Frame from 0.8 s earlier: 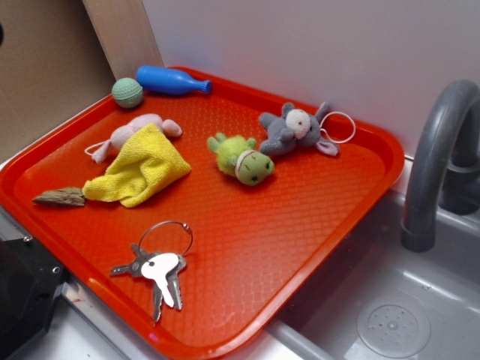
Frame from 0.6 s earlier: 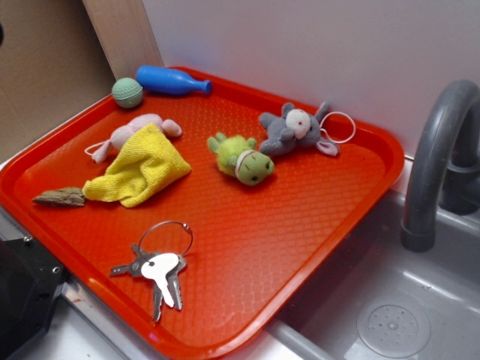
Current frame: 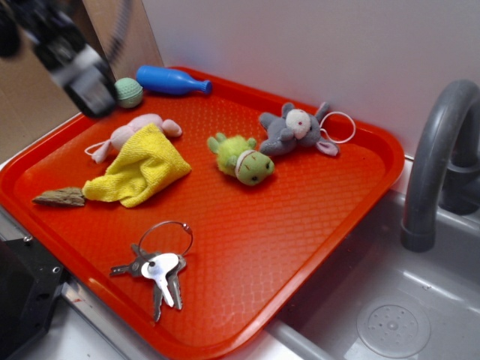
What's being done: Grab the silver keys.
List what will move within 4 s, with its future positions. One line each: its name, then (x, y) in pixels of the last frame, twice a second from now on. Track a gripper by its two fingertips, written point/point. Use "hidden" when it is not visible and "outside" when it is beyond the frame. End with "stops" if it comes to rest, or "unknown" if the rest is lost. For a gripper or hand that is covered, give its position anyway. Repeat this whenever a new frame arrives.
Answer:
silver keys on a ring: (157, 268) (157, 268) (157, 268) (157, 268) (157, 269) (156, 270) (142, 209) (127, 75) (148, 31)
black robot gripper: (101, 114)/(87, 84) (113, 241)/(106, 195) (113, 263)/(108, 215) (145, 286)/(138, 237) (159, 292)/(155, 257) (160, 284)/(158, 266) (133, 209)/(132, 194) (108, 42)/(108, 34) outside

